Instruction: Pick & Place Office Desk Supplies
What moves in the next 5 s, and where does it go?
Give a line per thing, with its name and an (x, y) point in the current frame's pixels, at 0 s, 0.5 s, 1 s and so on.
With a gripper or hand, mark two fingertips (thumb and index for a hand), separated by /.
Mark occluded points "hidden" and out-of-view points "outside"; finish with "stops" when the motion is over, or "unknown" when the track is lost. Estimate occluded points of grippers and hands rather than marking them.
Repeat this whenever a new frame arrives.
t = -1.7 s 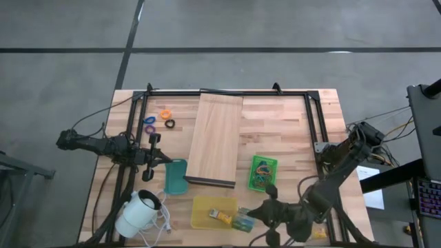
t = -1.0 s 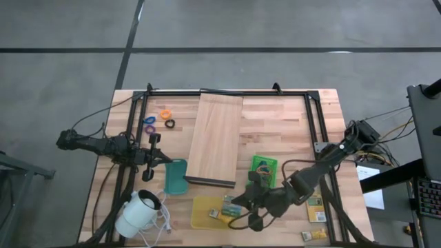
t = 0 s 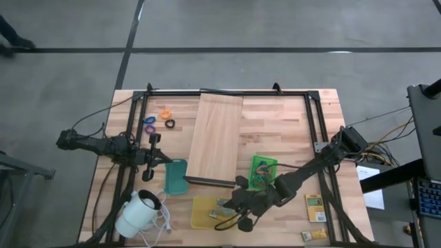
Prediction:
hand on the right: outside (19, 12)/(23, 15) (41, 48)/(46, 52) (55, 136)/(65, 133) outside outside outside outside outside outside outside
hand on the left: outside outside (12, 110)/(8, 118) (6, 178)/(3, 189) outside outside outside outside outside outside outside
robot's right gripper: (224, 207)/(224, 206) (225, 205)/(225, 205) (225, 204)/(225, 204) (225, 207)/(225, 202) (231, 209)/(231, 203) (263, 200)/(267, 196) (296, 209)/(302, 207) (312, 214)/(317, 213) (313, 213)/(317, 210) (313, 213)/(315, 208) (297, 219)/(300, 214)

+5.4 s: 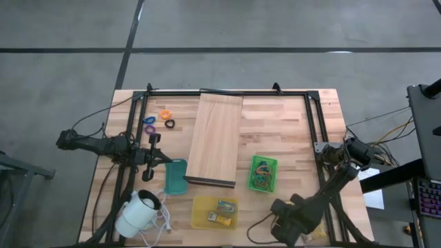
robot's right gripper: (281, 220)/(283, 216) (263, 219)/(266, 215) (269, 216)/(271, 212) (273, 211)/(275, 208) (267, 217)/(269, 213) (263, 220)/(264, 216) (268, 224)/(270, 220) (265, 219)/(267, 215) stops

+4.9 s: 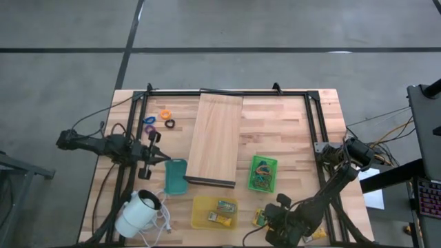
robot's left gripper: (171, 158)/(170, 159) (183, 154)/(183, 155) (219, 164)/(219, 165) (224, 195)/(223, 195) (238, 193)/(238, 194) (251, 199)/(251, 199) (249, 203)/(249, 203) (252, 209)/(252, 209) (252, 226)/(252, 226) (249, 230)/(249, 230) (253, 230)/(253, 230)
robot's right gripper: (264, 219)/(265, 217) (264, 219)/(265, 216) (264, 219)/(265, 216) (268, 220)/(268, 218) (273, 230)/(274, 227) (275, 232)/(276, 229) (278, 234)/(280, 232) (279, 232)/(280, 230) (282, 230)/(283, 228) (282, 233)/(282, 230) (275, 236)/(276, 233)

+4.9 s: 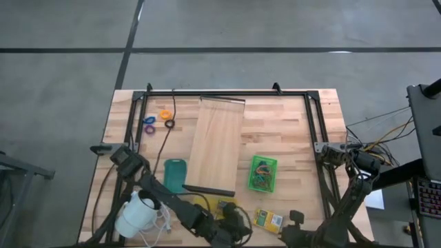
robot's left gripper: (252, 232)/(252, 232) (254, 228)/(254, 228) (260, 244)/(260, 244) (263, 245)/(263, 245) outside (267, 235)/(267, 235) (265, 225)/(265, 225) (266, 227)/(266, 227) (263, 224)/(263, 225) (258, 226)/(258, 226) (258, 231)/(258, 231)
robot's right gripper: (279, 238)/(279, 235) (274, 227)/(274, 224) (276, 224)/(277, 221) (276, 224)/(277, 221) (276, 224)/(277, 221) (279, 222)/(280, 219) stops

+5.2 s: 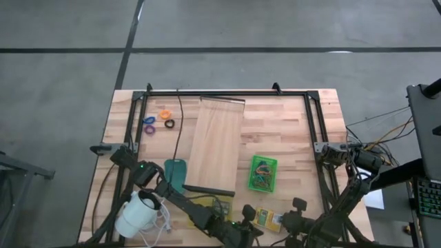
robot's left gripper: (264, 234)/(264, 234) (268, 224)/(268, 225) (260, 225)/(260, 226) (255, 223)/(255, 223) (255, 223)/(255, 223) (255, 223)/(255, 223) (255, 223)/(255, 223) (255, 220)/(255, 221) (255, 220)/(255, 221) (256, 219)/(254, 228) (257, 221)/(253, 230)

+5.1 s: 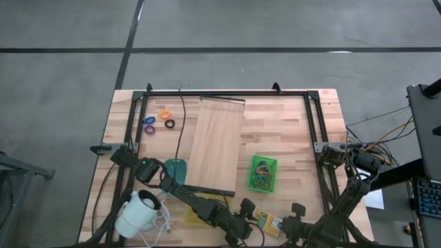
robot's left gripper: (257, 221)/(252, 230) (256, 221)/(251, 228) (257, 218)/(252, 225) stops

